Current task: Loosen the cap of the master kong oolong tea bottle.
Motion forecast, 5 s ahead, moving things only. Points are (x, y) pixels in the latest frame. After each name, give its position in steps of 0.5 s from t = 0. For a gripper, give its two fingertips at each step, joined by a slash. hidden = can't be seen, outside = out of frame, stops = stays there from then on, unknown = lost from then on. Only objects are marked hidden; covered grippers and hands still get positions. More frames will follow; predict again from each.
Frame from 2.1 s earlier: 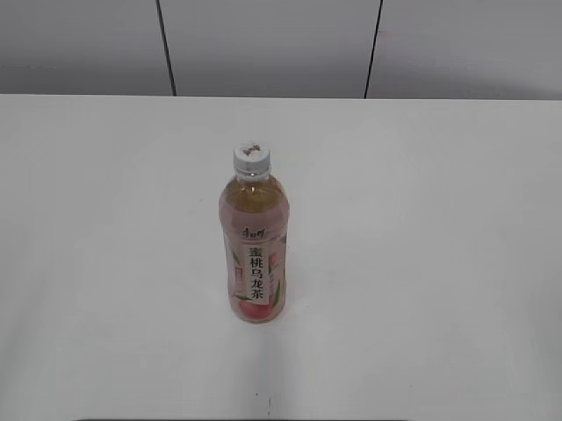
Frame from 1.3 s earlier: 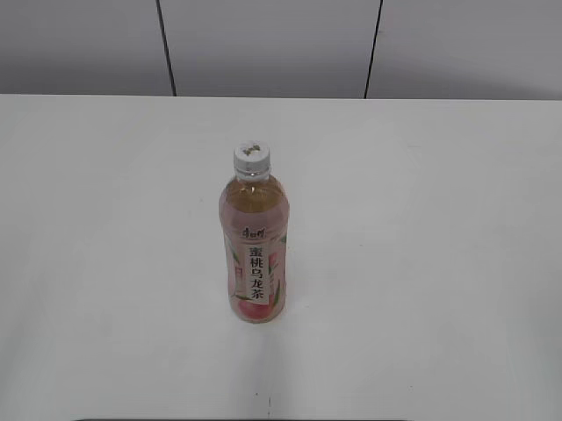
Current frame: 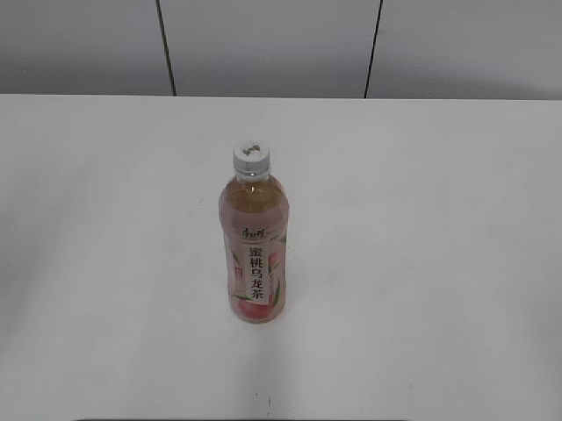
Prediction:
robot's left gripper: outside outside (11, 86)/(46, 86) (87, 156)/(115, 162) (152, 193)/(174, 218) (170, 213)/(186, 250) (203, 217)/(215, 260) (233, 207)/(250, 248) (263, 188)/(282, 227) (277, 196)/(297, 232) (281, 200)/(295, 228)

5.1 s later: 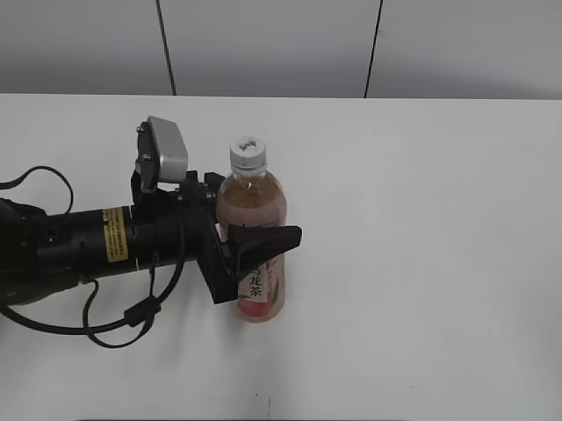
white bottle cap: (248, 153) (251, 159) (254, 163) (254, 164) (254, 166) stops
robot's left gripper: (282, 203)/(296, 231) (285, 207)/(297, 238) (286, 210)/(298, 242) stops
robot's right gripper: outside outside outside outside (539, 163)/outside (408, 92)/(437, 72) (288, 89)/(316, 63) (235, 99)/(279, 85) (231, 159)/(277, 144) (232, 180)/(271, 167) (245, 182)/(265, 165)

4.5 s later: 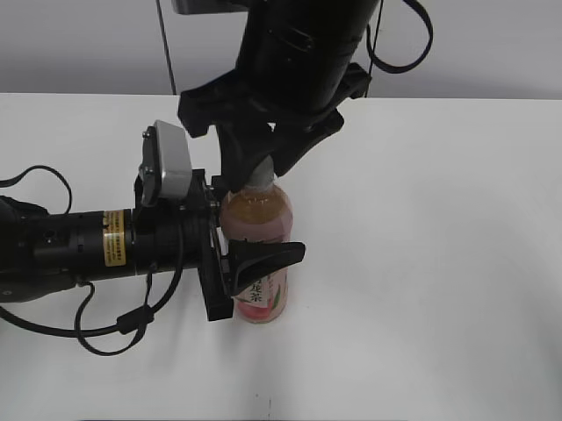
robot's right gripper: (233, 180)/(270, 167) (245, 182)/(265, 164) (259, 186)/(253, 160) (268, 184)/(244, 161) (271, 178)/(239, 165) (275, 183)/(235, 160) (270, 193)/(241, 140) (231, 161)/(259, 120) (226, 148)/(279, 127) (223, 165)/(279, 149) (226, 172)/(273, 153)

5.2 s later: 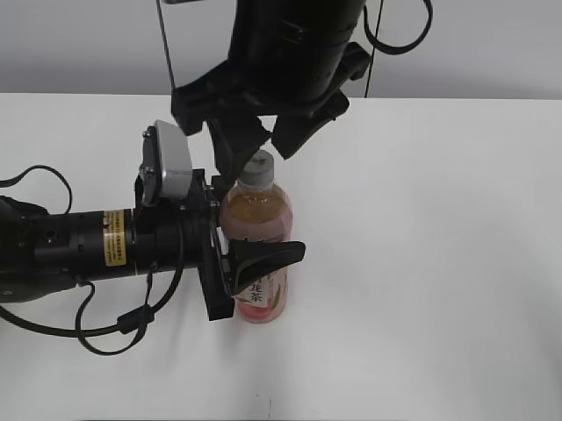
white bottle cap: (255, 167) (255, 167) (255, 168) (255, 169) (255, 169) (255, 168) (254, 161) (268, 137) (300, 108) (386, 152) (415, 254)
robot's left gripper: (287, 210)/(299, 244) (288, 210)/(299, 245) (288, 211)/(299, 245) (288, 211)/(299, 245) (288, 210)/(299, 245) (288, 210)/(299, 245) (288, 210)/(299, 245) (287, 209)/(299, 243) (287, 209)/(299, 243) (286, 207)/(298, 241) (283, 201)/(296, 233)
robot's right gripper: (230, 171)/(276, 151) (236, 179)/(266, 164) (244, 182)/(260, 160) (256, 184)/(249, 158) (264, 181)/(238, 161) (267, 176)/(234, 166) (267, 169)/(233, 164) (271, 151)/(236, 143) (309, 120)/(293, 93) (389, 178)/(387, 155) (417, 275)/(426, 256)

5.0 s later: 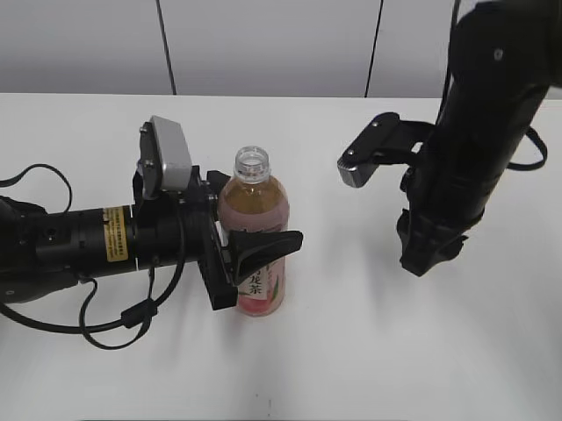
white bottle cap: (416, 253) (399, 276) (393, 282) stops
robot's left gripper: (283, 202)/(296, 233) (283, 201)/(296, 232) (283, 200)/(296, 232) (282, 200)/(296, 232) (282, 199)/(296, 231) (281, 199)/(295, 230) (281, 199)/(295, 229) (279, 193)/(296, 230) (276, 185)/(297, 223) (273, 146)/(296, 185) (263, 81)/(290, 126)
robot's right gripper: (417, 271)/(425, 252) (401, 307)/(418, 285) (396, 290)/(429, 261) (483, 326)/(530, 294) outside outside stops

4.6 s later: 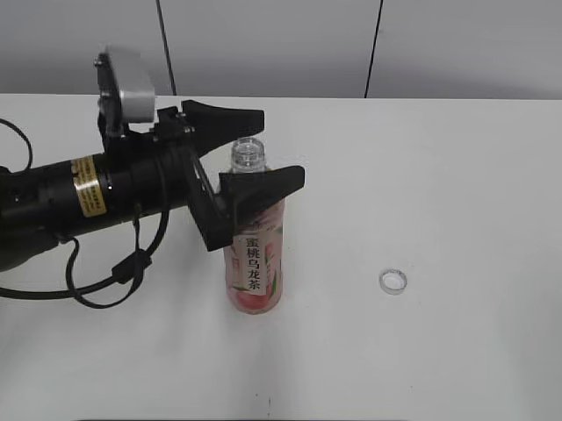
robot's left gripper: (271, 129)/(295, 169) (255, 64)/(284, 109) (218, 38)/(252, 69) (210, 61)/(240, 96) (209, 61)/(239, 96) outside/(197, 21) outside outside stops

